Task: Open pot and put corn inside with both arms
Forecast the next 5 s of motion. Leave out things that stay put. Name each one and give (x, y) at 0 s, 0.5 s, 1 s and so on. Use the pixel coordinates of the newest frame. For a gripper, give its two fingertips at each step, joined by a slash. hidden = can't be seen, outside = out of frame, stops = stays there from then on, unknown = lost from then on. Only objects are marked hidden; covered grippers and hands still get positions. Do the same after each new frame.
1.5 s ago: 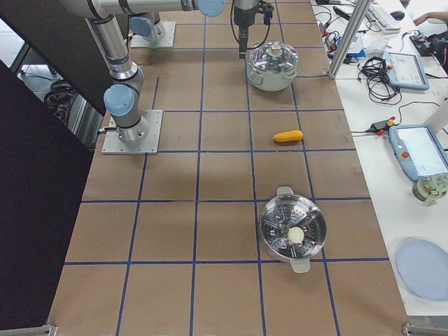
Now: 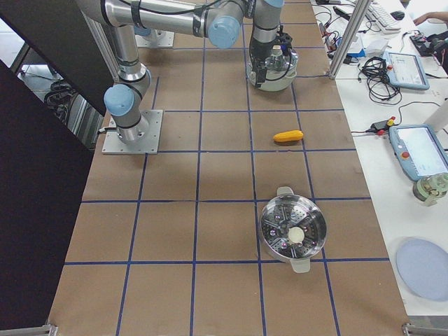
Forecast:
yellow corn cob: (288, 136) (288, 136) (288, 136) (288, 134) (288, 132) (283, 118) (277, 88) (272, 61) (271, 63) (270, 65) (271, 67)
glass pot lid: (273, 55) (273, 55) (273, 55) (273, 55) (273, 55) (273, 46) hidden hidden hidden (265, 33) (265, 33)
right gripper: (258, 87)/(258, 82) (271, 110)/(271, 103) (285, 132)/(284, 125) (290, 138)/(288, 132) (289, 136)/(288, 130) (284, 122)/(284, 116) (277, 92)/(277, 86) (272, 65)/(272, 60) stops
left gripper: outside outside (281, 48)/(276, 39) (280, 49)/(276, 41) (279, 52)/(275, 46) (278, 43)/(276, 38) (274, 33)/(271, 28) (269, 28)/(266, 23) (268, 29)/(265, 25) (267, 29)/(265, 25) outside

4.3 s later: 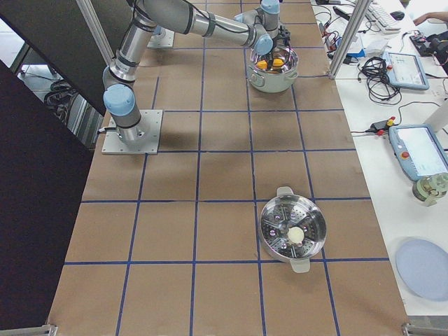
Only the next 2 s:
right gripper: (270, 68)/(270, 63) (270, 66)/(270, 60) (263, 58)/(263, 52) (248, 51)/(248, 47) (231, 57)/(231, 53)

